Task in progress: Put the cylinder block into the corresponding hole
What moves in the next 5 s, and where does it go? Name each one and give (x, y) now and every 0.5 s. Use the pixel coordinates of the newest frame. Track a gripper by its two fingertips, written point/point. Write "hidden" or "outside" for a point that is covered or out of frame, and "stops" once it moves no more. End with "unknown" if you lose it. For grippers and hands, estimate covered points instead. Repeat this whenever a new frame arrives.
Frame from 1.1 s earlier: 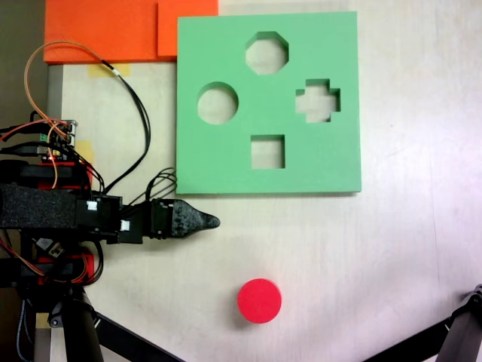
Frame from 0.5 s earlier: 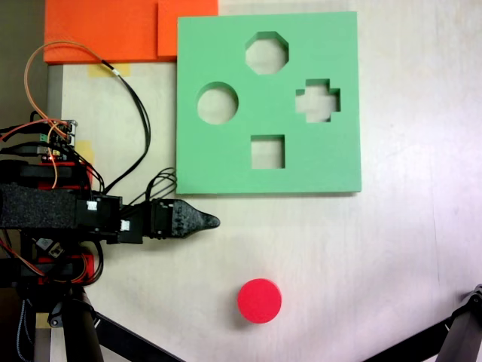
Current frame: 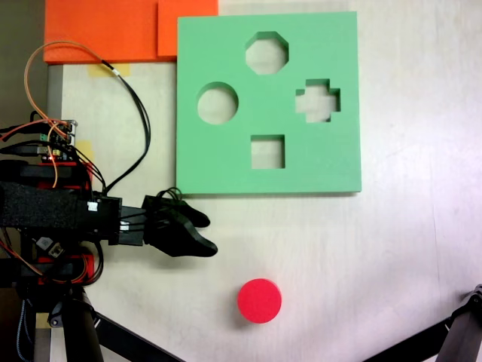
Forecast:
red cylinder block: (260, 301) (260, 301) (260, 301) (260, 301) (260, 301) (265, 294) (272, 283) (275, 240) (258, 146) (229, 102) (220, 92)
gripper: (189, 224)/(209, 222) (216, 227)/(220, 221) (203, 233)/(209, 225) (221, 249)/(230, 245) (257, 273)/(268, 272) (278, 286)/(287, 287) (280, 284)/(288, 284) (295, 238)/(295, 231) (260, 133)/(259, 118) (228, 98)/(225, 78) (218, 97)/(218, 74)

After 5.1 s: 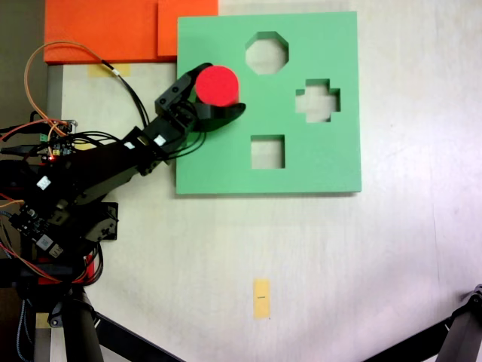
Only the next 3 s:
gripper: (218, 97)/(218, 74) (213, 102)/(216, 76) (200, 120)/(204, 87) (200, 120)/(198, 93) (249, 192)/(253, 185) (187, 226)/(208, 227) (176, 226)/(199, 227)

